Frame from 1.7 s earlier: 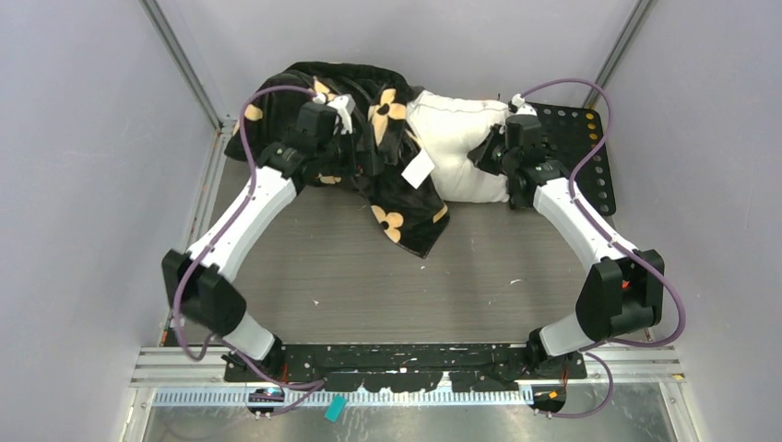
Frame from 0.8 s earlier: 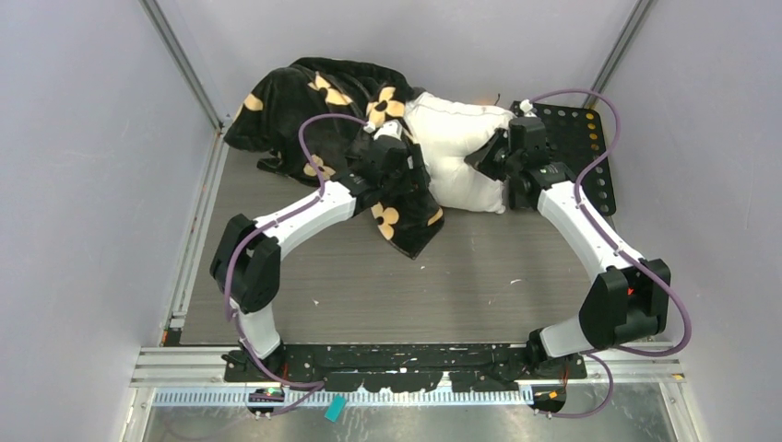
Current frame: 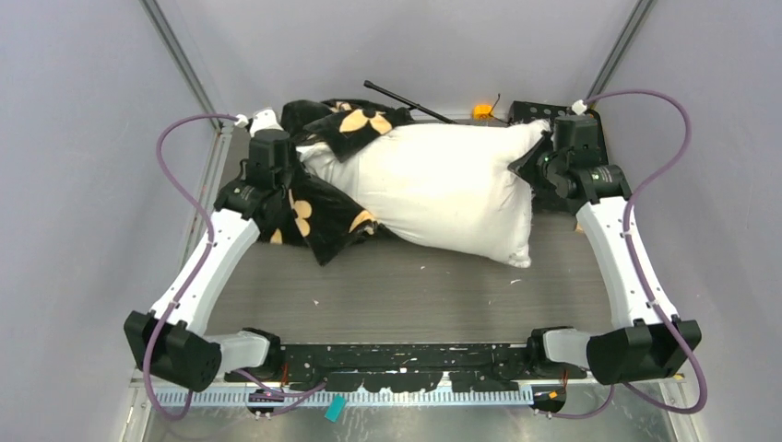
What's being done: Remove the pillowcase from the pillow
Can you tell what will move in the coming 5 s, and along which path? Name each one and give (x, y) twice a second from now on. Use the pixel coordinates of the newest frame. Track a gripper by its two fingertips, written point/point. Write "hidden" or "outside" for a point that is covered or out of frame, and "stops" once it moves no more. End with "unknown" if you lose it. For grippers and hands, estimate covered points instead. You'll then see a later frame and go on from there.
white pillow: (425, 187) (423, 203) (422, 215) (423, 216) (430, 209) (431, 213) (430, 214) (431, 208) (476, 206) (471, 207) (461, 208)
black floral pillowcase: (323, 181) (324, 194) (325, 201) (325, 201) (322, 198) (320, 199) (321, 199) (321, 199) (376, 214) (374, 208) (358, 198)
robot's left gripper: (295, 166)/(299, 164) (303, 170)/(334, 164) (329, 173)/(370, 178) (317, 224)/(348, 218) (284, 229)/(298, 217) (292, 220)/(309, 211) (298, 221)/(316, 212) (292, 223)/(313, 212) (271, 220)/(295, 204) (312, 206)/(345, 196) (378, 225)/(419, 230)
robot's right gripper: (516, 168)/(516, 168) (496, 159)/(528, 172) (426, 197)/(461, 195) (438, 221)/(449, 220) (487, 200)/(487, 200) (463, 202)/(487, 205) (444, 243)/(479, 239) (462, 227)/(463, 227) (528, 199)/(529, 199) (494, 215)/(495, 216) (474, 217)/(475, 217)

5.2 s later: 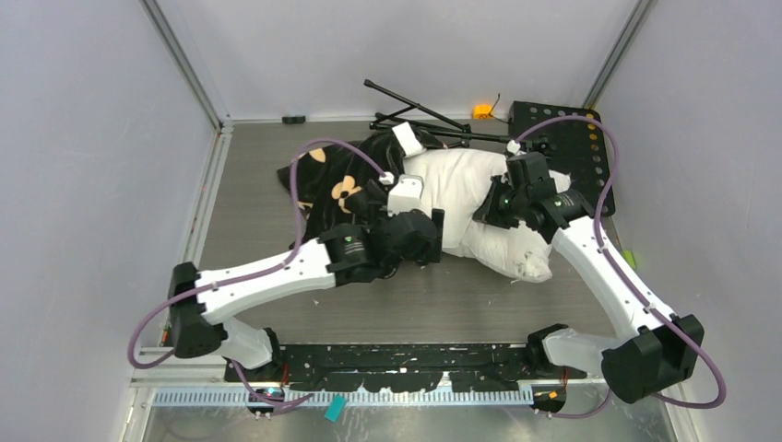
white pillow: (462, 208) (458, 208) (440, 212) (438, 237) (437, 238) (437, 238) (432, 214) (439, 209) (453, 214) (481, 214) (497, 210)
black floral pillowcase: (354, 197) (352, 192) (333, 199) (323, 193) (323, 193) (323, 194) (323, 211) (331, 217) (332, 223) (312, 242) (317, 232)
robot's left gripper: (395, 232)/(436, 238) (331, 236)/(363, 228) (292, 224)/(299, 218) (298, 209)/(301, 207) (303, 211)/(307, 209) (301, 214)/(305, 212) (287, 210)/(291, 208) (297, 203)/(300, 201) (293, 205)/(297, 203) (241, 222)/(243, 219) (251, 198)/(254, 195)
robot's right gripper: (475, 218)/(476, 218) (487, 218)/(488, 218) (495, 212)/(496, 213) (478, 185)/(508, 194) (403, 243)/(434, 224) (394, 273)/(412, 243) (421, 220)/(421, 220) (478, 195)/(478, 195) (500, 199)/(500, 199) (563, 200)/(564, 200) (521, 192)/(521, 193)

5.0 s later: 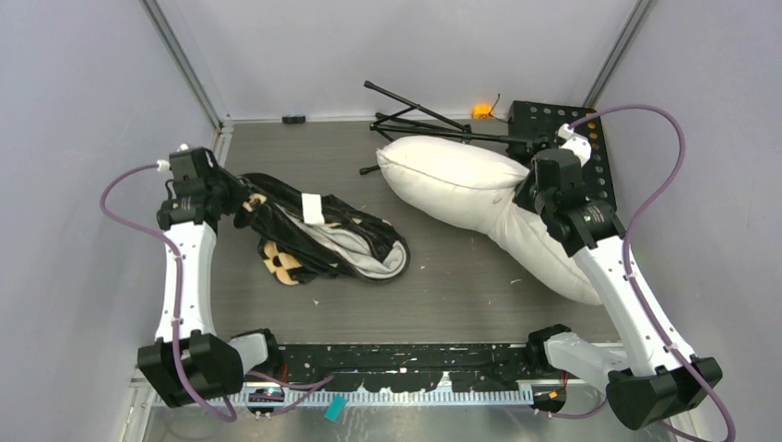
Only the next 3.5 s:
white pillow: (499, 210) (472, 231) (453, 243) (448, 241) stops
black floral pillowcase: (318, 231) (294, 207) (280, 190) (277, 184) (271, 178) stops
robot's left gripper: (250, 192)/(252, 189) (223, 109)/(226, 104) (278, 193)/(306, 173) (277, 222)/(307, 209) (269, 222)/(303, 216) (272, 216)/(304, 215) stops
robot's right gripper: (521, 188)/(522, 188) (495, 143)/(501, 146) (484, 151)/(516, 163) (532, 204)/(559, 222) (528, 197)/(557, 210) (522, 193)/(552, 203) stops

